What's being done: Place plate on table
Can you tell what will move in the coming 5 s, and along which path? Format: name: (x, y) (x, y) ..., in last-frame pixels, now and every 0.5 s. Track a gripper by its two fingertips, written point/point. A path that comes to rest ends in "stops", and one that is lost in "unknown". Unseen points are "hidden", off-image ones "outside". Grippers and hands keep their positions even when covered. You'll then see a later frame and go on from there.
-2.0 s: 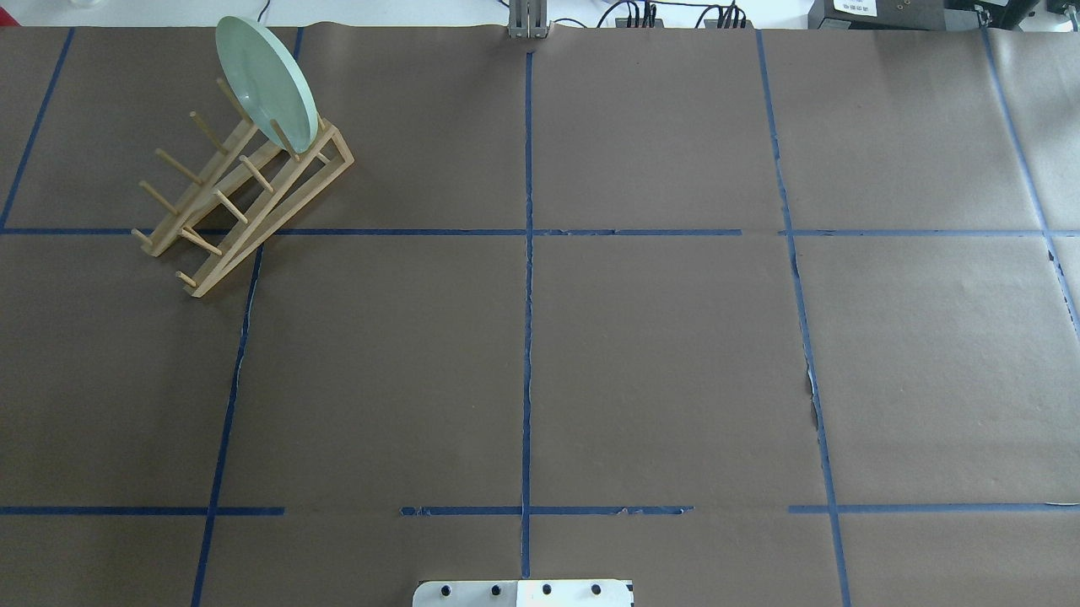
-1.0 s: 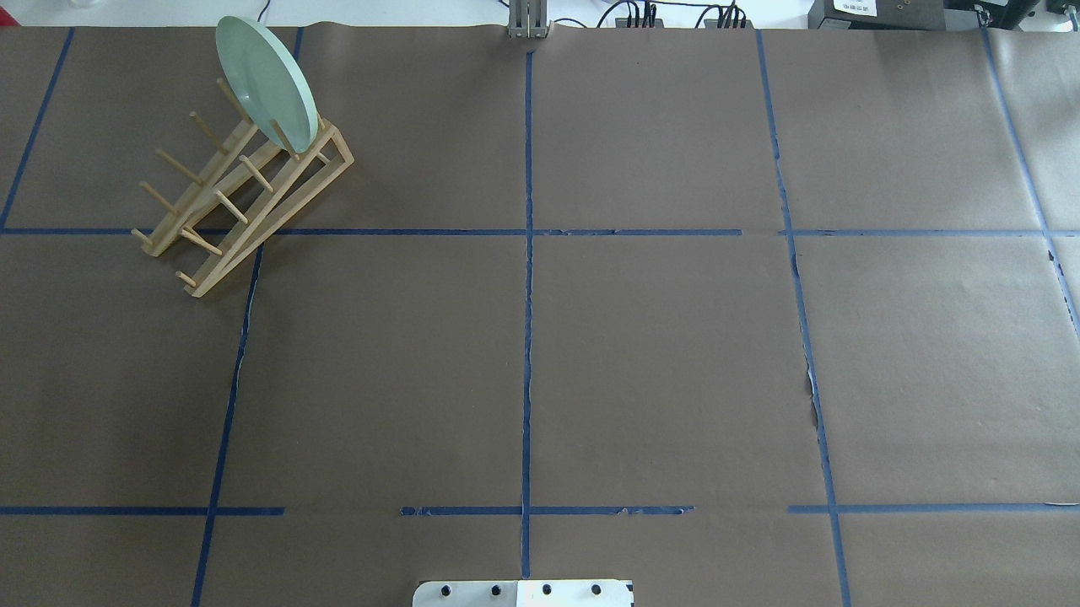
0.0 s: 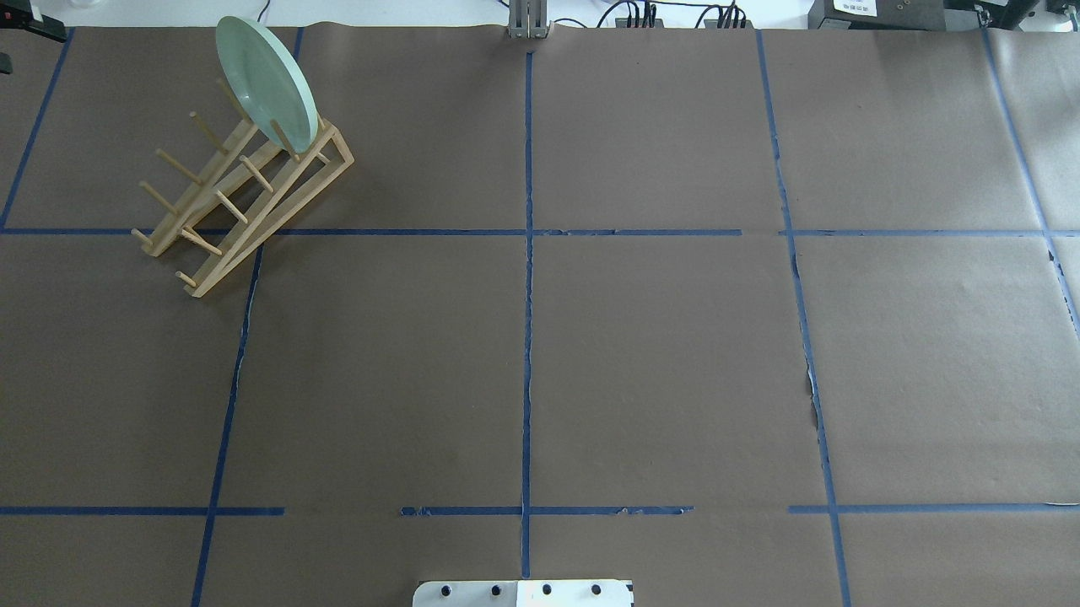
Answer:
robot's left gripper: (13, 66)/(64, 37) (161, 74)/(189, 22) (230, 67)/(238, 1) (249, 69)/(257, 13) (255, 62)/(263, 22) (260, 54)/(265, 31) (264, 50)/(270, 28) (267, 47)/(271, 30) (267, 38)/(267, 36) (265, 32)/(265, 31) (260, 29)/(260, 28)

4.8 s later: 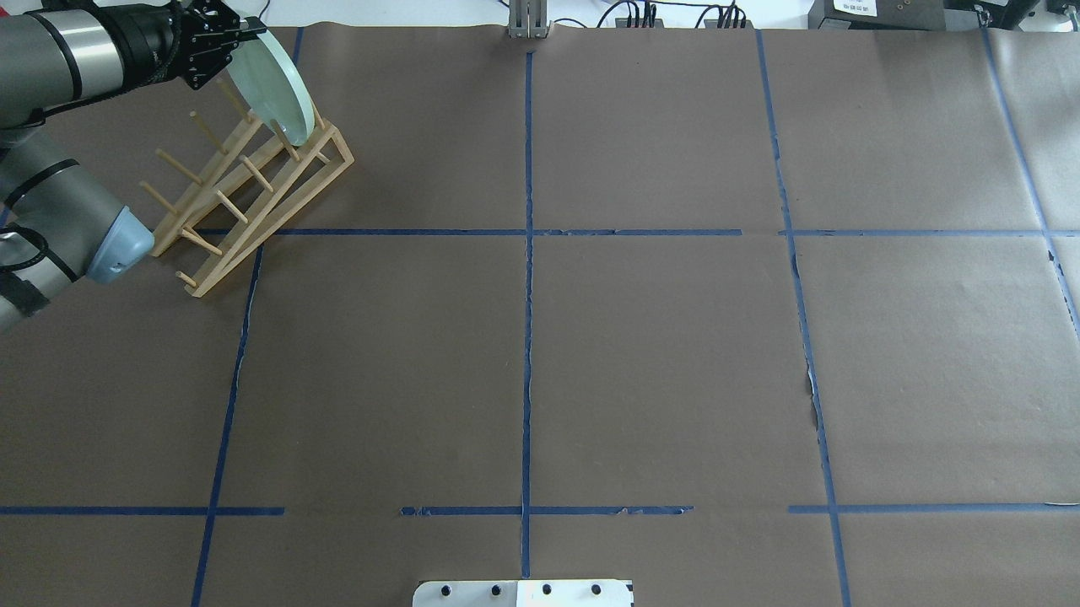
pale green plate: (265, 81) (263, 78) (258, 71) (252, 63) (242, 51) (221, 31) (212, 10) (244, 1) (280, 31) (317, 80) (352, 179)
robot's left gripper: (262, 29)/(262, 28) (258, 29)/(258, 27) (249, 32)/(249, 31) (241, 22)/(241, 21) (214, 1)/outside outside outside outside outside (354, 24)/(356, 23) (411, 185)/(412, 184)

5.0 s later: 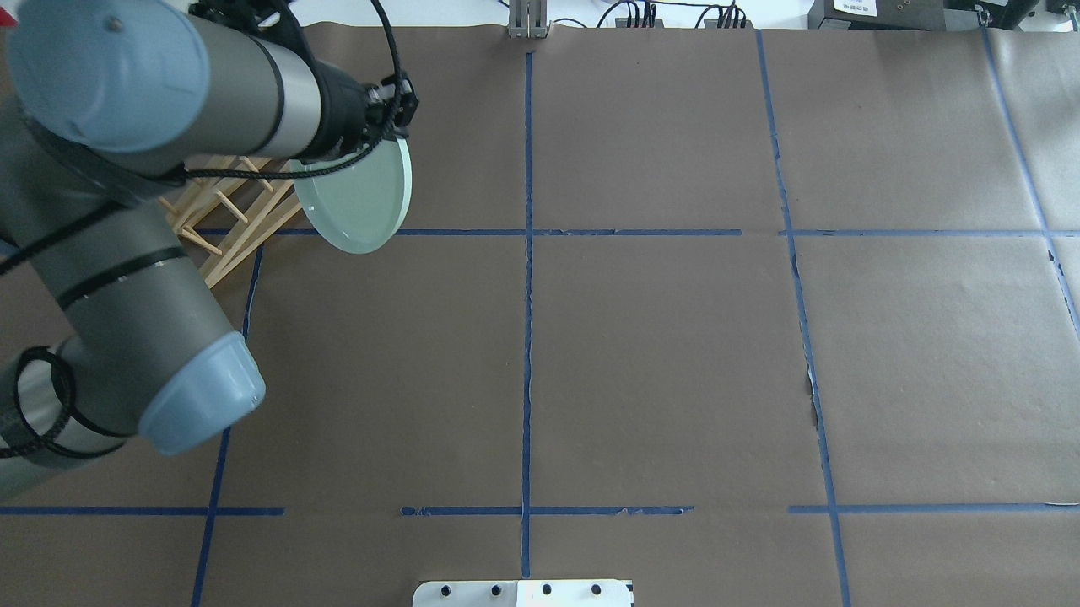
pale green plate: (351, 174) (365, 236) (379, 299) (382, 317) stops
robot's left gripper: (408, 170)/(409, 170) (429, 295)/(431, 295) (425, 320)/(427, 321) (411, 317)/(447, 328) (403, 297)/(472, 317) (336, 205)/(412, 217) (142, 103)/(217, 123) outside outside outside outside

